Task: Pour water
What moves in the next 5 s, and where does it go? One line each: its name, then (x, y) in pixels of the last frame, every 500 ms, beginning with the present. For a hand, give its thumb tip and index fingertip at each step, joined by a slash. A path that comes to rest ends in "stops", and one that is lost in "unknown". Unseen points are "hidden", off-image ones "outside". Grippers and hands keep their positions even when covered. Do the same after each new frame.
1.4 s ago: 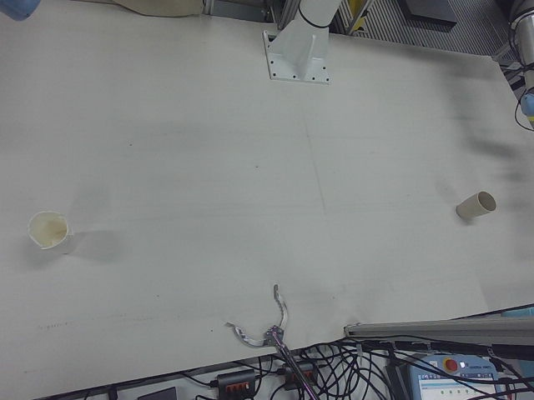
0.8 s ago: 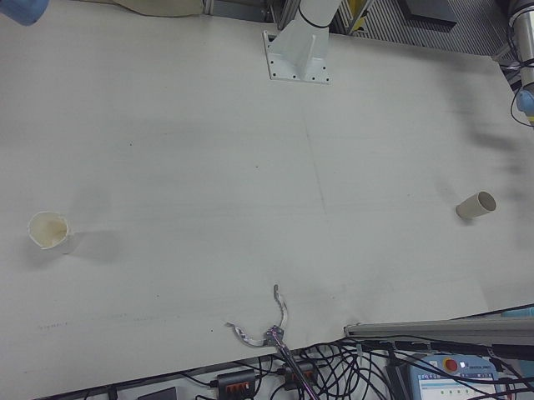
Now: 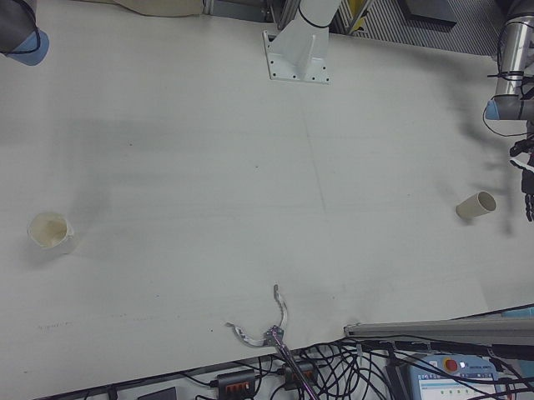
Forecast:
left robot hand: outside outside outside outside outside outside outside outside (18, 192)/(0, 254) (36, 201)/(20, 260) (52, 209)/(40, 263)
right robot hand: (511, 161)/(532, 223) (496, 167)/(520, 229) (482, 173)/(505, 234) (468, 179)/(491, 236) (461, 185)/(481, 222) (457, 190)/(475, 211) (461, 193)/(477, 210) stops

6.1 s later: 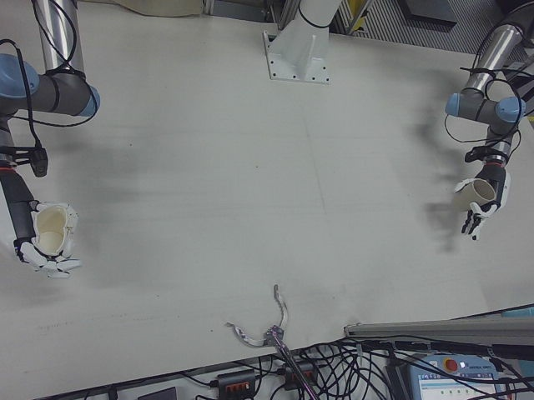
white plastic beaker: (54, 232) (156, 189) (245, 151) hidden hidden hidden (163, 149) (26, 173) hidden hidden hidden
beige paper cup: (474, 194) (415, 188) (362, 183) (350, 184) (348, 185) (379, 185) (410, 184) (447, 190) (457, 192) (465, 193) (471, 194)
left robot hand: (75, 219)/(80, 263) (170, 176)/(201, 225) (261, 139)/(313, 190) (324, 153)/(354, 184) (355, 161)/(369, 182) (278, 153)/(294, 191) (200, 144)/(218, 200) (57, 181)/(51, 227) outside outside outside
right robot hand: (455, 191)/(471, 203) (397, 182)/(408, 197) (345, 174)/(352, 191) (336, 175)/(343, 194) (335, 176)/(343, 195) (364, 176)/(374, 194) (393, 177)/(405, 192) (431, 183)/(444, 198) (442, 179)/(454, 200) (452, 175)/(462, 203) (459, 172)/(467, 204)

